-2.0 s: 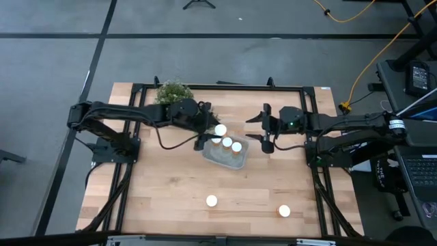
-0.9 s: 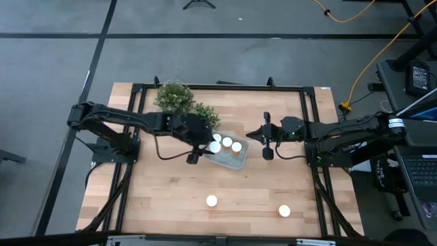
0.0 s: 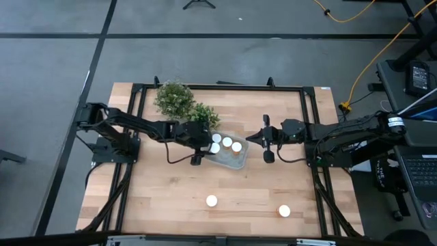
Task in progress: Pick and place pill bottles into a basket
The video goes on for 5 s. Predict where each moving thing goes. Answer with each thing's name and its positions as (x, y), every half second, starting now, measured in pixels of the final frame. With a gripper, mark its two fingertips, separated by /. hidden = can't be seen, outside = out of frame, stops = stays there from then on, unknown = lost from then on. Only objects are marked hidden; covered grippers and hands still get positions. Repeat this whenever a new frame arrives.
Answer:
robot's left gripper: (216, 145)/(215, 154) (217, 145)/(215, 153) (216, 145)/(215, 154) (217, 144)/(216, 153) (217, 143)/(216, 152) (217, 144)/(216, 152) (217, 144)/(216, 153) (216, 143)/(216, 152) (216, 143)/(215, 153) (214, 144)/(212, 154) (201, 143)/(199, 150)

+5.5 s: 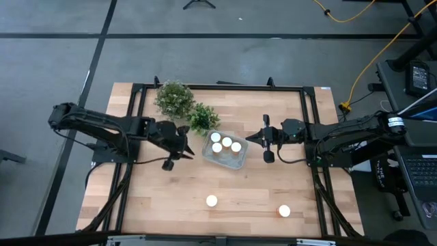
robot's left gripper: (194, 155)/(193, 158) (197, 173)/(191, 183) (201, 186)/(192, 199) (207, 185)/(202, 198) (211, 189)/(206, 202) (211, 191)/(207, 204) (212, 193)/(208, 206) (216, 196)/(212, 209) stops
robot's right gripper: (246, 139)/(246, 139) (246, 139)/(246, 139) (246, 139)/(246, 139) (246, 147)/(246, 146) (248, 157)/(248, 157) stops

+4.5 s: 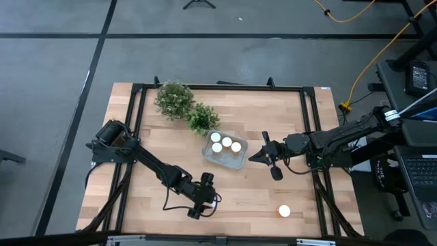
orange pill bottle with white cap: (212, 201) (211, 202) (206, 197) (209, 178) (213, 160) (219, 153) stops
robot's left gripper: (216, 195)/(212, 207) (216, 196)/(212, 206) (209, 192)/(204, 202) (210, 175)/(206, 185) (216, 152)/(213, 162) (223, 146)/(219, 156) (228, 146)/(224, 155) (228, 146)/(224, 155) (225, 146)/(222, 155) stops

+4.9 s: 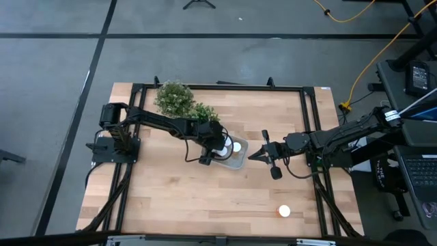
robot's left gripper: (224, 147)/(221, 156) (224, 148)/(221, 156) (224, 145)/(221, 155) (224, 145)/(221, 155) (223, 143)/(219, 154) (207, 140)/(205, 148) (192, 146)/(192, 147) (185, 145)/(185, 145) stops
robot's right gripper: (249, 159)/(249, 159) (249, 159)/(249, 159) (249, 159)/(249, 159) (249, 159)/(249, 159) (249, 159)/(249, 159) (249, 160)/(249, 159) (249, 161)/(249, 160) (254, 168)/(254, 168) (264, 190)/(264, 190) (272, 206)/(272, 206) (285, 210)/(285, 210)

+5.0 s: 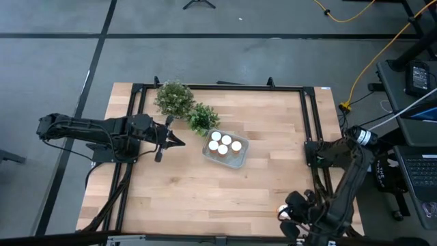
orange pill bottle with white cap: (283, 211) (283, 211) (282, 211) (282, 211) (282, 211) (282, 211) (283, 211) (282, 210) (279, 209) (267, 204) (247, 189)
robot's right gripper: (285, 210)/(285, 210) (284, 213)/(288, 208) (283, 217)/(292, 206) (282, 218)/(291, 207) (280, 218)/(289, 208) (278, 214)/(288, 205) (279, 213)/(287, 206) (279, 213)/(287, 206) (276, 212)/(283, 204) (265, 209)/(272, 199) (242, 197)/(246, 185)

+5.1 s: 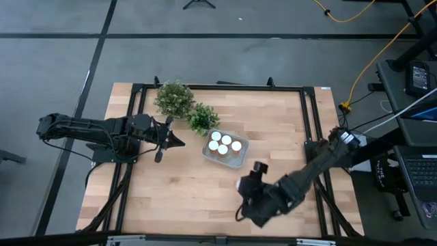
orange pill bottle with white cap: (242, 185) (240, 173) (238, 161) (236, 155) hidden hidden hidden hidden hidden hidden (231, 156)
robot's left gripper: (185, 145)/(185, 145) (185, 145)/(185, 145) (184, 146)/(184, 146) (184, 146)/(184, 146) (184, 146)/(184, 146) (184, 146)/(184, 146) (184, 146)/(184, 146) (184, 146)/(184, 146) (184, 146)/(184, 146) (185, 145)/(185, 145) (178, 134)/(178, 134)
robot's right gripper: (240, 192)/(243, 180) (231, 170)/(232, 158) (235, 159)/(236, 148) (234, 161)/(235, 151) (231, 156)/(233, 146) (230, 158)/(233, 148) (231, 158)/(233, 149) (231, 158)/(233, 149) (231, 159)/(233, 149) (232, 157)/(234, 146) (240, 136)/(241, 133)

